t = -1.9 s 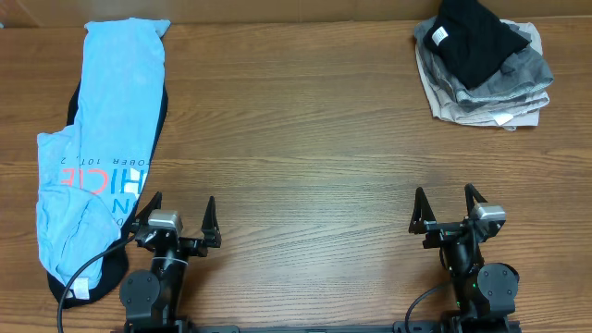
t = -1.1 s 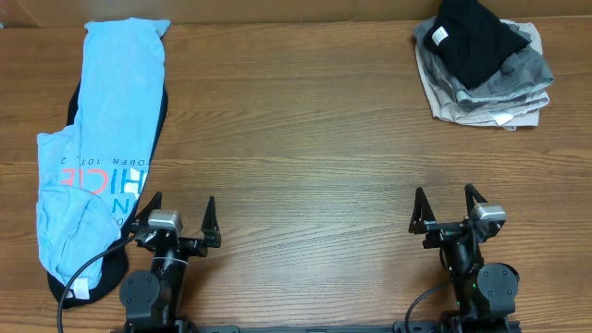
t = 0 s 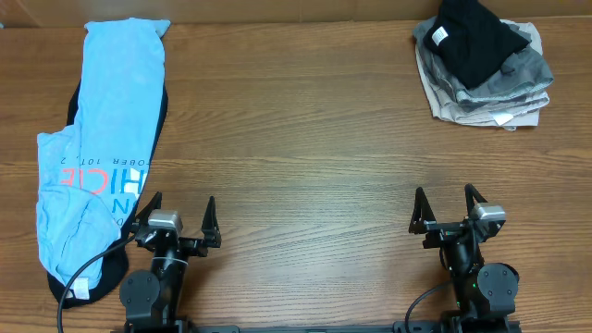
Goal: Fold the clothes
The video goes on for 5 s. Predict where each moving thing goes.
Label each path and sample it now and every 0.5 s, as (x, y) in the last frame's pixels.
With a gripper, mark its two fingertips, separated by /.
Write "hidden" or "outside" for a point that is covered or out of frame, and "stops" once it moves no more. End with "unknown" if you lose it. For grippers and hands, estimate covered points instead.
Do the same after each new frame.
robot's left gripper: (163, 195)/(211, 199) (163, 195)/(211, 199) (163, 195)/(211, 199) (163, 195)/(211, 199) (163, 195)/(211, 199) (163, 195)/(211, 199) (163, 195)/(211, 199) (163, 195)/(211, 199) (163, 195)/(211, 199) (160, 195)/(208, 198) (148, 196)/(200, 198)

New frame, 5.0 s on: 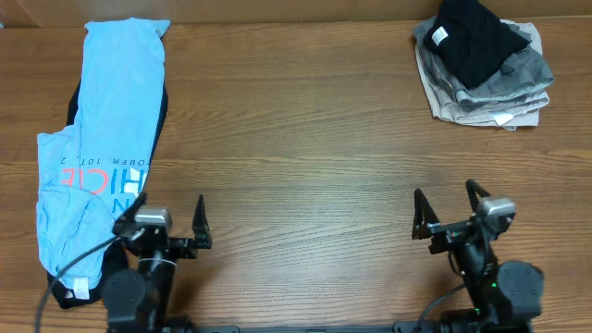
light blue t-shirt: (102, 153) (102, 153) (102, 153) (102, 153) (102, 153) (102, 153) (102, 152) (102, 152) (102, 152) (159, 142) (254, 125)
robot's left gripper: (148, 196)/(200, 198) (139, 175)/(192, 173) (150, 154)/(190, 149) (129, 173)/(166, 164) (135, 177)/(151, 174) (134, 174)/(149, 170) (138, 173)/(147, 172) (137, 172)/(143, 171) (138, 166)/(138, 166) (150, 118)/(150, 118) (253, 74)/(253, 74)
robot's right gripper: (417, 190)/(465, 181) (404, 152)/(450, 146) (376, 141)/(413, 142) (374, 146)/(406, 148) (375, 146)/(405, 148) (375, 146)/(404, 148) (376, 146)/(405, 148) (376, 146)/(406, 148) (377, 146)/(406, 148) (380, 144)/(403, 146) (386, 142)/(412, 145)

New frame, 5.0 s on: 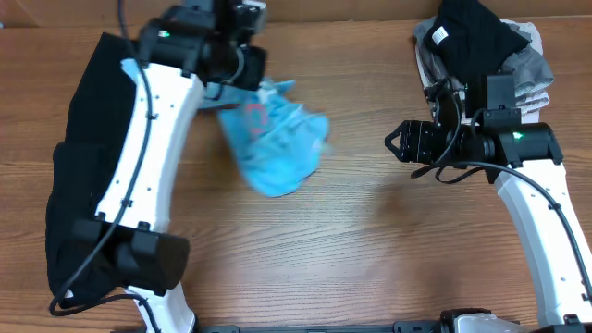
light blue t-shirt: (254, 125) (289, 115) (279, 117) (283, 119) (285, 122) (289, 125) (306, 117) (322, 122) (321, 132) (334, 154) (340, 154)
robot's left gripper: (253, 74)/(253, 74) (295, 60)/(295, 60) (298, 61)/(298, 61) (301, 68)/(302, 68) (296, 69)/(296, 69) (275, 66)/(275, 66) (227, 53)/(227, 53) (256, 63)/(257, 63) (259, 64)/(261, 65) (247, 57)/(261, 61) (246, 85)/(258, 89)
robot's right gripper: (386, 142)/(412, 145) (369, 144)/(397, 145) (332, 139)/(357, 136) (321, 147)/(351, 140) (319, 133)/(350, 123) (338, 140)/(338, 140) (391, 117)/(391, 117) (416, 130)/(417, 130) (404, 111)/(404, 111) (413, 125)/(413, 125) (429, 86)/(429, 86)

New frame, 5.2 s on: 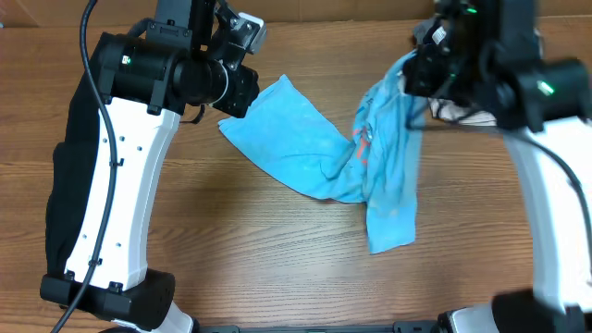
light blue t-shirt: (342, 154) (331, 146) (335, 146) (334, 145) (334, 144) (333, 142) (331, 134) (330, 125) (330, 111) (344, 81) (364, 90)
robot's left gripper: (242, 94)/(254, 98) (245, 116)/(257, 123) (331, 148)/(350, 172) (356, 189)/(378, 210) (357, 187)/(385, 205) (361, 193)/(390, 208) (376, 197)/(389, 204) (361, 179)/(361, 179) (225, 42)/(225, 42) outside (74, 25)/(75, 25)
robot's right gripper: (404, 69)/(404, 69) (378, 61)/(378, 61) (421, 64)/(422, 64) (433, 68)/(433, 68) (433, 69)/(433, 69) (433, 69)/(434, 69) (433, 69)/(435, 69) (434, 70)/(435, 70) (438, 72)/(438, 72) (487, 52)/(487, 52) (588, 110)/(588, 110)

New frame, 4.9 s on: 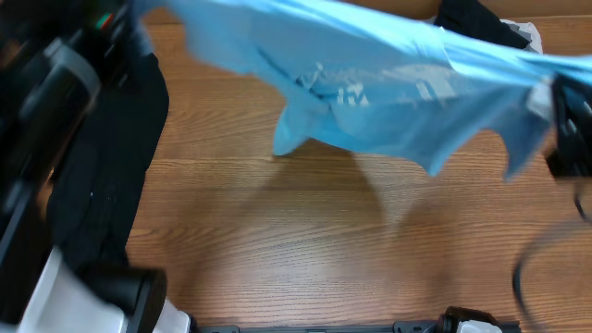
light blue t-shirt: (370, 79) (338, 136) (321, 156) (307, 156) (297, 162) stops
robot's left gripper: (114, 1)/(114, 1) outside outside (134, 12)/(134, 12) (133, 47)/(164, 48) (115, 31)/(166, 31) (115, 13)/(182, 18) (129, 22)/(192, 27) (161, 28)/(216, 33) (185, 36)/(235, 41) (185, 35)/(235, 41)
robot's right gripper: (564, 82)/(565, 82) outside (516, 52)/(517, 52) (394, 36)/(397, 36) (354, 45)/(389, 45) (375, 58)/(417, 64) (349, 83)/(404, 83) (351, 169)/(400, 179) (354, 214)/(388, 225) (365, 235)/(373, 238) (382, 236)/(386, 238)

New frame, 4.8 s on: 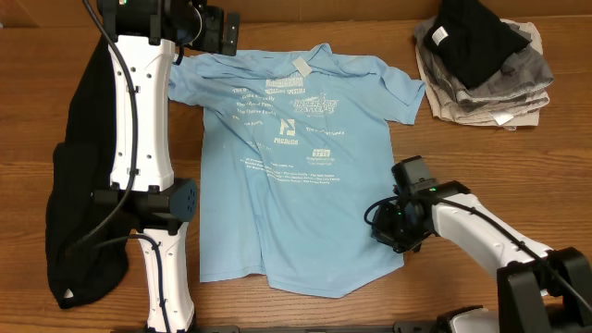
light blue t-shirt: (295, 164) (297, 164) (311, 172) (326, 180) (370, 198) (370, 198) (370, 198) (368, 197) (360, 189) (345, 174) (345, 174)
robot's left gripper: (185, 35)/(235, 41) (185, 35)/(235, 41) (185, 34)/(235, 40) (186, 33)/(236, 39) (202, 51)/(246, 57) (276, 58)/(300, 84) (298, 86)/(313, 112) (304, 104)/(304, 105) (275, 65)/(277, 66) (223, 57)/(231, 59) (195, 25)/(234, 37)
robot's right gripper: (376, 237)/(380, 240) (382, 234)/(384, 235) (387, 235)/(391, 237) (442, 215)/(444, 219) (536, 210)/(537, 218) (526, 139)/(543, 167) (494, 130)/(517, 155) (495, 128)/(518, 154) (488, 127)/(512, 151) (458, 123)/(484, 144) (390, 136)/(421, 154)

